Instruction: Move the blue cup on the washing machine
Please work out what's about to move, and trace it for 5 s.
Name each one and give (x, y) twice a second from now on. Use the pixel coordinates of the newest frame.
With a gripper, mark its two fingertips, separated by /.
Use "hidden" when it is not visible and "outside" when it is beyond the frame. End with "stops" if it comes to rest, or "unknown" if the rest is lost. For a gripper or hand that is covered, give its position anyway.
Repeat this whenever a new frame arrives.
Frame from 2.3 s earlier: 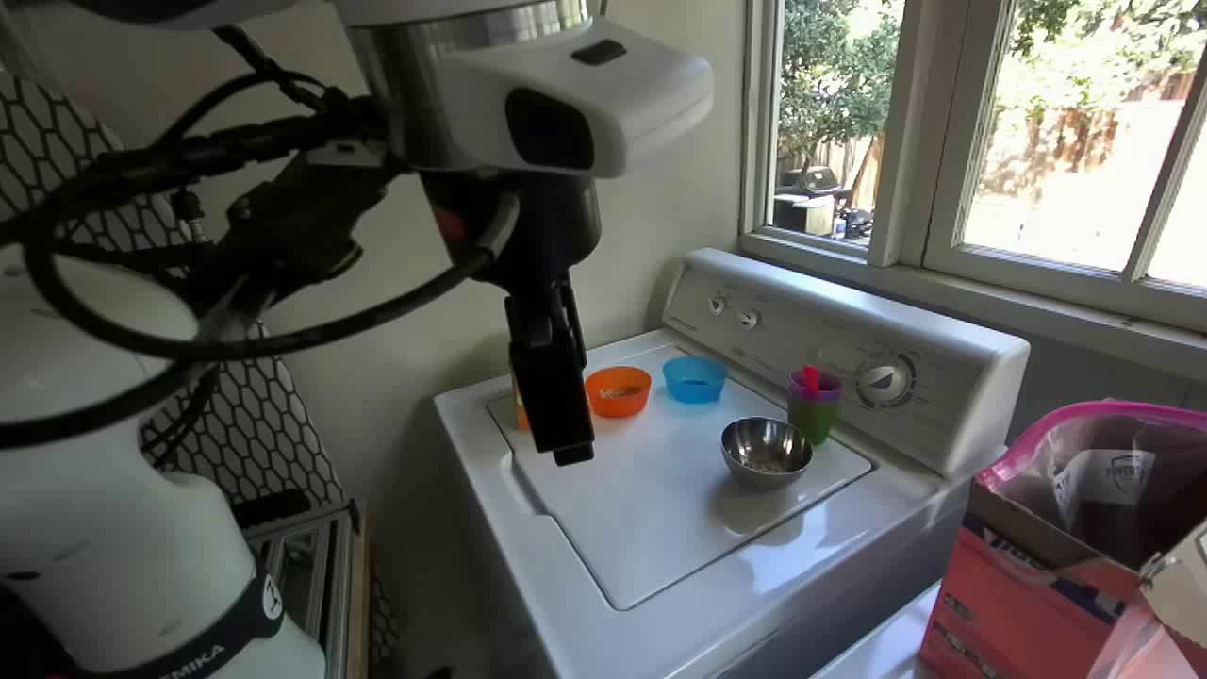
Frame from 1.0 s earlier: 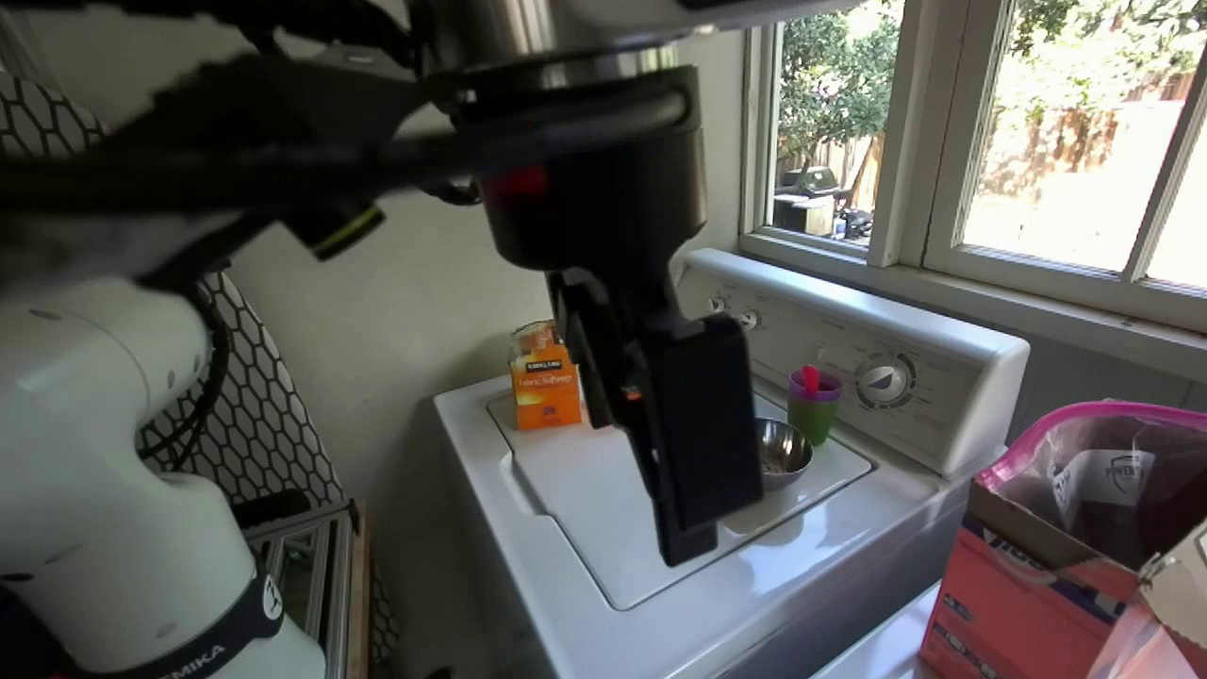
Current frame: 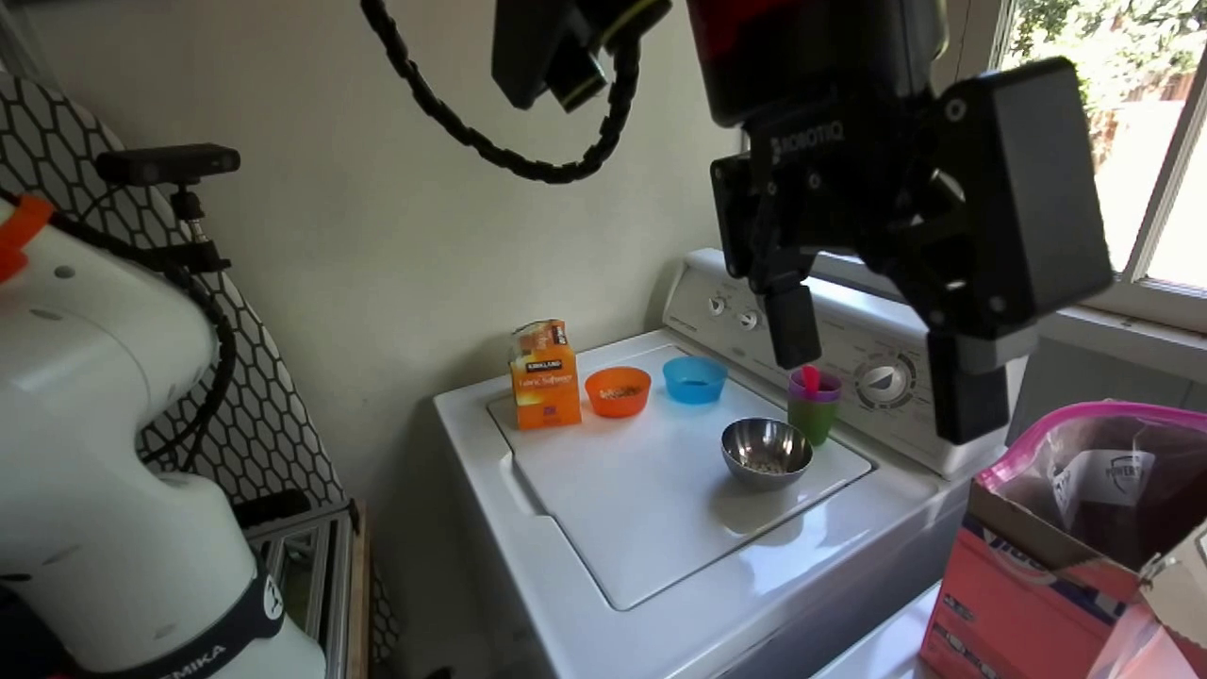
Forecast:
gripper: (970, 431)/(804, 369) (1015, 447)/(836, 388) outside/(975, 514) outside/(1004, 653) outside/(1021, 675) outside outside outside outside outside outside

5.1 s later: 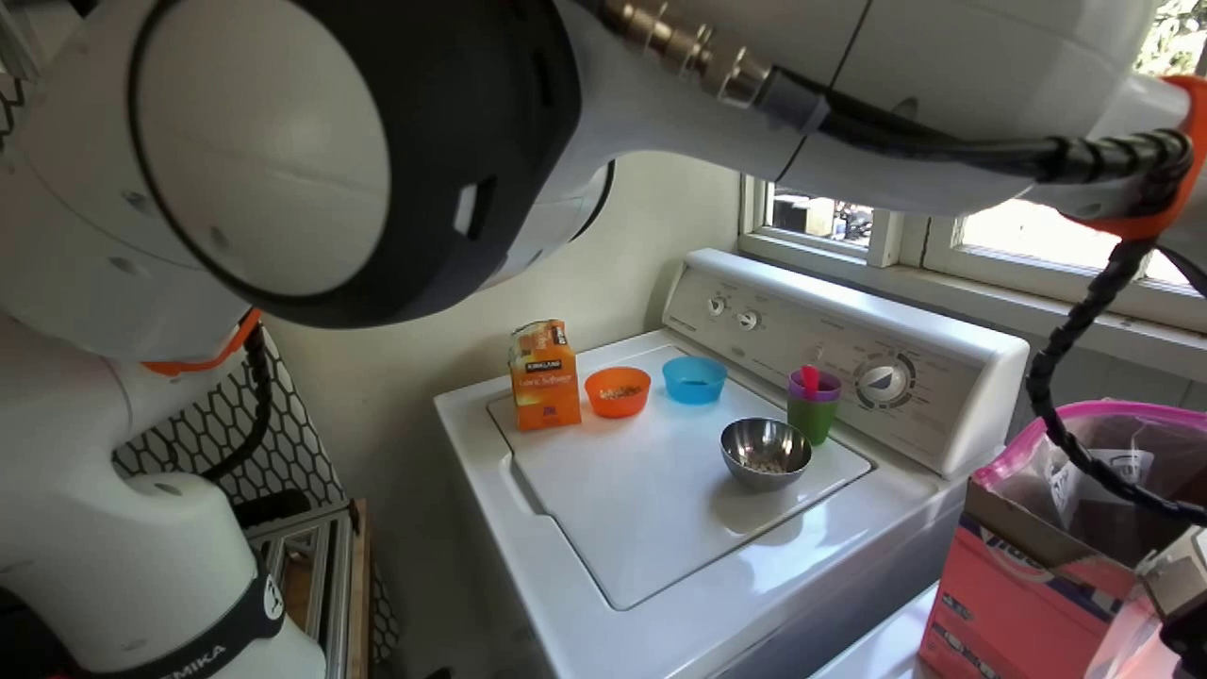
translucent teal cup: hidden hidden hidden hidden hidden hidden hidden hidden (853, 671) (793, 576) (786, 554)
gripper: outside outside outside outside outside outside outside outside (814, 656)/(804, 651) (740, 519)/(732, 516) (748, 541)/(739, 539)

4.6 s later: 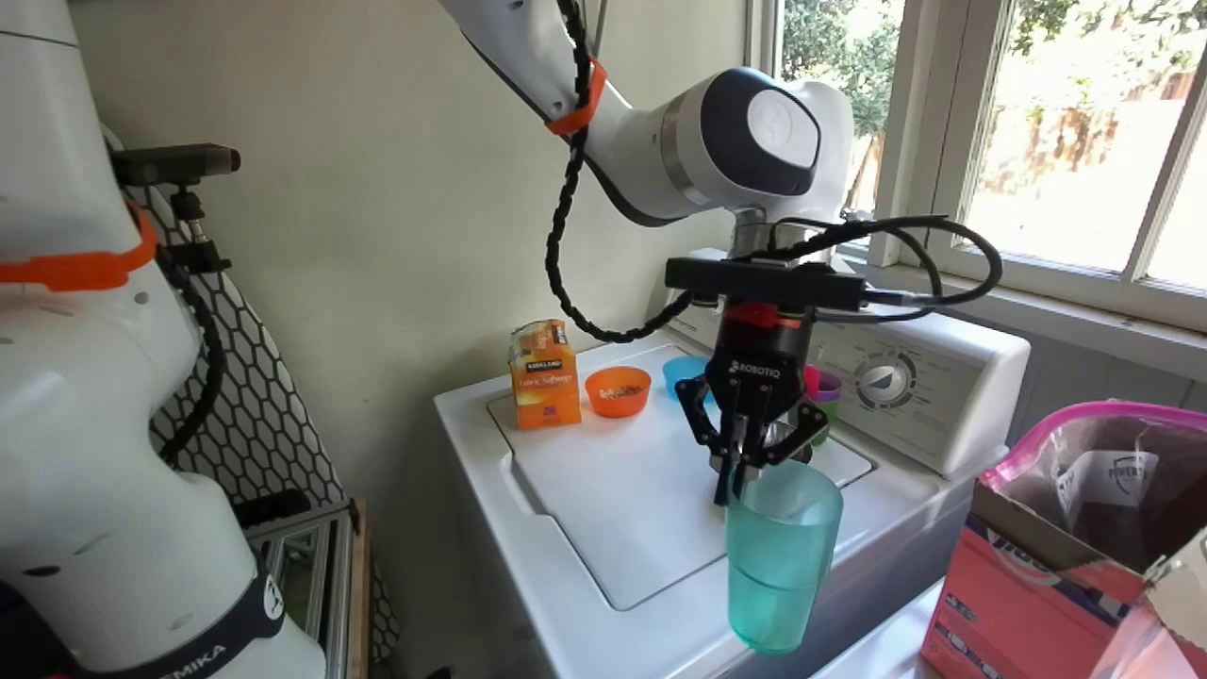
translucent teal cup: (779, 555) (788, 554) (797, 553) (812, 524) (829, 491) (881, 429) (893, 419) (885, 400) (880, 406) (879, 417) (874, 426)
gripper: (733, 509)/(725, 506) (748, 543)/(739, 540) (756, 515)/(747, 514) (746, 486)/(739, 486) (801, 465)/(796, 466) (872, 405)/(870, 408) (892, 396)/(890, 398) (888, 383)/(887, 385) (886, 393)/(886, 396) (893, 404)/(893, 407) (881, 416)/(881, 419)

